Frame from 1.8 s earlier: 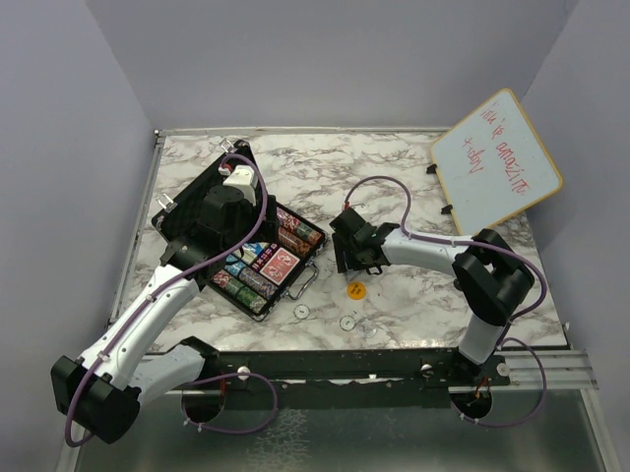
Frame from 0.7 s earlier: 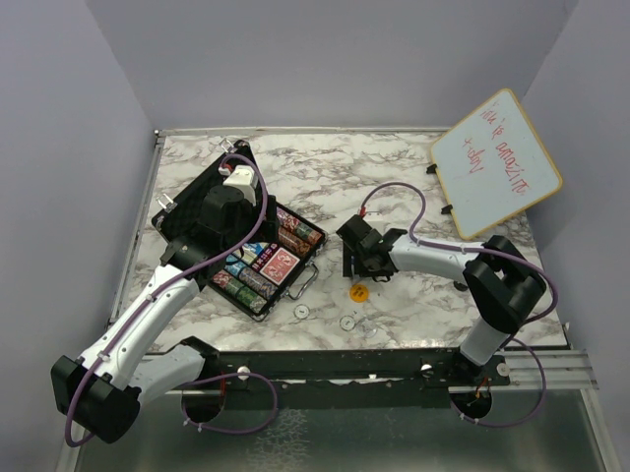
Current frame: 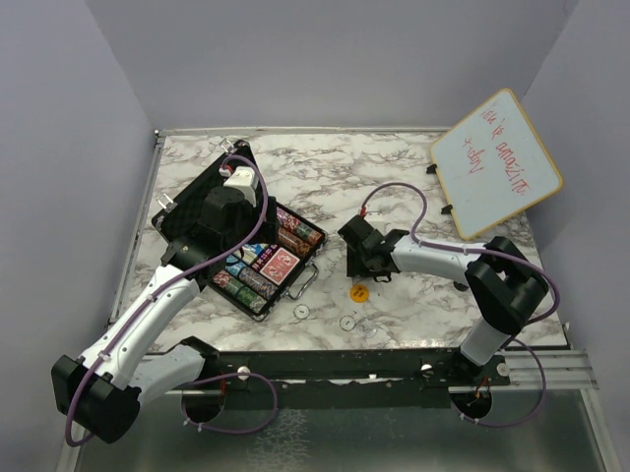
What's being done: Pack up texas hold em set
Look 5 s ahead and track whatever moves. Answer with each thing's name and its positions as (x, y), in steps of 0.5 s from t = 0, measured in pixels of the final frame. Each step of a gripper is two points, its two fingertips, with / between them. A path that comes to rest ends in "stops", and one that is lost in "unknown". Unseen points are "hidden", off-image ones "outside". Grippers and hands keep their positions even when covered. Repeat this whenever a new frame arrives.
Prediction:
small silver key: (355, 280) (333, 269) (264, 258) (257, 251) (251, 245) hidden hidden hidden hidden hidden hidden
clear dealer button: (367, 327) (367, 327) (367, 327) (367, 327) (367, 327) (367, 327) (367, 327) (367, 327) (367, 327) (366, 327) (329, 303)
robot's left gripper: (246, 219)/(278, 222) (236, 216)/(269, 217) (180, 218)/(214, 204) (172, 220)/(205, 203) (173, 219)/(206, 203) (180, 216)/(214, 201) (189, 212)/(224, 200) (191, 210)/(225, 198) (195, 211)/(229, 199) stops
robot's right gripper: (355, 271)/(374, 271) (332, 259)/(351, 254) (264, 251)/(280, 241) (246, 250)/(260, 238) (244, 254)/(263, 239) (279, 246)/(305, 234) (346, 296)/(373, 286) (354, 320)/(381, 308) (358, 330)/(381, 318) (363, 325)/(378, 318) (303, 264)/(318, 257)

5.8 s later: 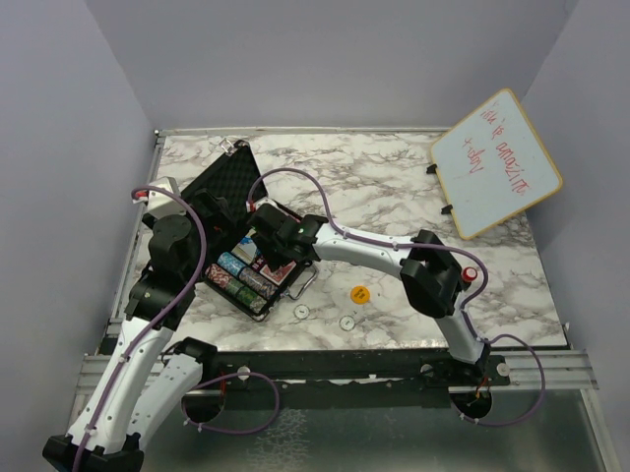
orange blind button: (359, 294) (359, 294) (359, 294) (359, 294) (359, 294) (358, 294) (357, 294) (357, 294) (352, 290) (335, 278) (304, 268)
robot's right gripper: (272, 264)/(285, 254) (273, 263)/(297, 248) (324, 264)/(352, 254) (345, 290)/(373, 282) (348, 297)/(374, 291) (349, 296)/(370, 290) (347, 293)/(366, 288) (350, 297)/(364, 292) (350, 293)/(364, 288) (329, 272)/(345, 267) (286, 259)/(301, 252)

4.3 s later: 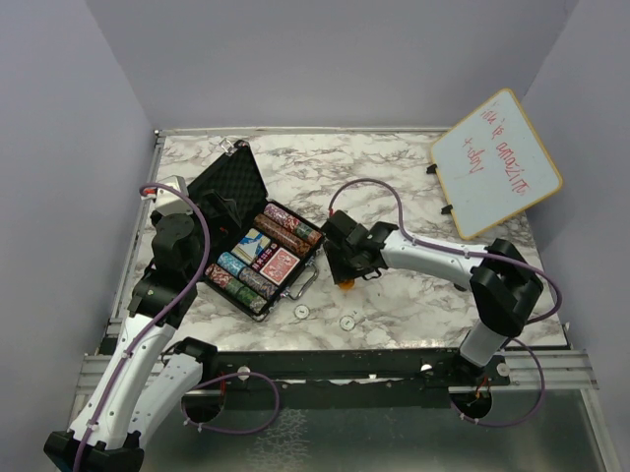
orange blind button: (345, 281) (314, 271) (287, 264) (283, 264) stops
blue blind button: hidden hidden (355, 258) (355, 258) (355, 258) (355, 258) (355, 258) (357, 258) (359, 258) (358, 256) (334, 246)
robot's right gripper: (338, 279)/(354, 274) (296, 258)/(311, 252) (279, 268)/(294, 260) (271, 266)/(290, 257) (280, 257)/(302, 246) (338, 237)/(361, 231) (343, 256)/(365, 248) (348, 257)/(367, 251) (353, 256)/(368, 252) (355, 256)/(370, 252) (331, 240)/(347, 236)

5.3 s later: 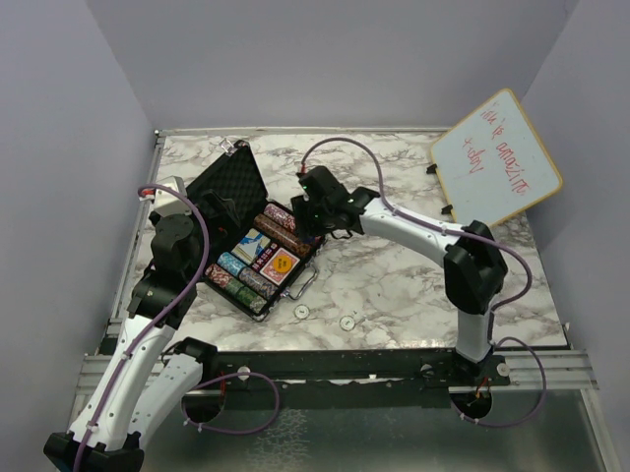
blue blind button: (311, 237) (272, 243) (254, 246) stops
white poker chip: (346, 323) (346, 323) (346, 323) (346, 323) (346, 323) (346, 323) (346, 323) (346, 323) (347, 322) (348, 321) (340, 305)
robot's left gripper: (195, 211)/(229, 200) (193, 211)/(227, 199) (192, 211)/(226, 199) (192, 211)/(225, 199) (186, 212)/(220, 199) (186, 212)/(220, 199) (188, 213)/(222, 199) (189, 213)/(223, 200) (189, 213)/(223, 200) (210, 215)/(242, 205) (255, 248)/(280, 245)
robot's right gripper: (298, 235)/(313, 230) (254, 245)/(269, 239) (244, 246)/(259, 240) (239, 248)/(259, 240) (271, 242)/(293, 232) (325, 290)/(347, 278) (336, 319)/(357, 307) (340, 326)/(359, 315) (345, 322)/(358, 316) (344, 321)/(357, 314) (338, 307)/(353, 301)

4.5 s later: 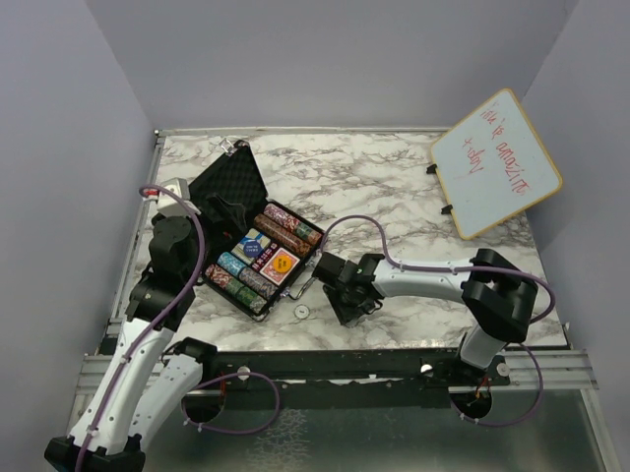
white poker chip: (348, 321) (340, 305) (331, 287) (319, 266) (312, 258) (311, 258) (310, 259) hidden hidden hidden hidden
robot's left gripper: (209, 214)/(241, 205) (254, 247)/(279, 244) (273, 263)/(294, 262) (295, 271)/(313, 271) (300, 257)/(312, 257) (306, 255)/(309, 255) (299, 251)/(299, 251) (281, 242)/(281, 242) (264, 289)/(264, 289) (266, 299)/(266, 299) (266, 303)/(266, 303)
robot's right gripper: (344, 321)/(358, 314) (338, 307)/(353, 301) (326, 281)/(341, 280) (317, 257)/(330, 263) (309, 253)/(320, 262) (305, 249)/(315, 259) (304, 243)/(323, 259) (329, 251)/(348, 265) (329, 276)/(346, 289) (321, 281)/(337, 292) (319, 282)/(334, 292)

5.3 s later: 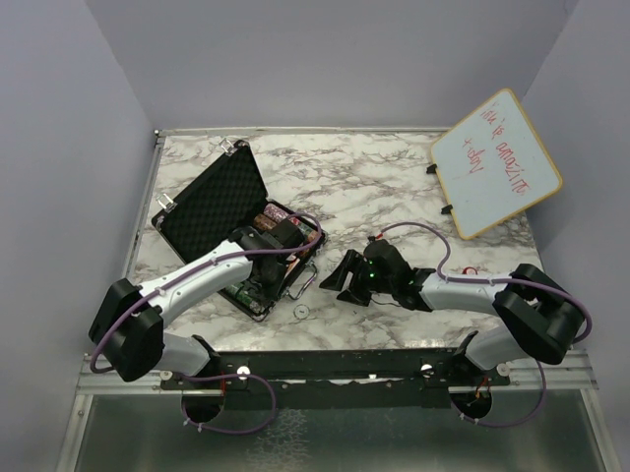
white poker chip: (301, 312) (301, 312) (301, 312) (301, 312) (301, 312) (301, 312) (301, 312) (301, 312) hidden (328, 280) (321, 274)
robot's left gripper: (266, 304)/(266, 304) (261, 305)/(261, 305) (254, 302)/(264, 307) (247, 259)/(276, 265) (212, 247)/(248, 243) (209, 245)/(245, 240) (212, 244)/(249, 240) (217, 245)/(254, 242) (234, 256)/(271, 254) (269, 272)/(300, 273) (293, 267)/(314, 268)
robot's right gripper: (321, 286)/(337, 296) (321, 285)/(337, 295) (321, 285)/(338, 293) (308, 292)/(330, 290) (289, 311)/(317, 301) (295, 311)/(317, 303) (299, 310)/(314, 304) (310, 306)/(323, 303) (327, 298)/(341, 296) (332, 282)/(346, 284) (318, 266)/(330, 270)

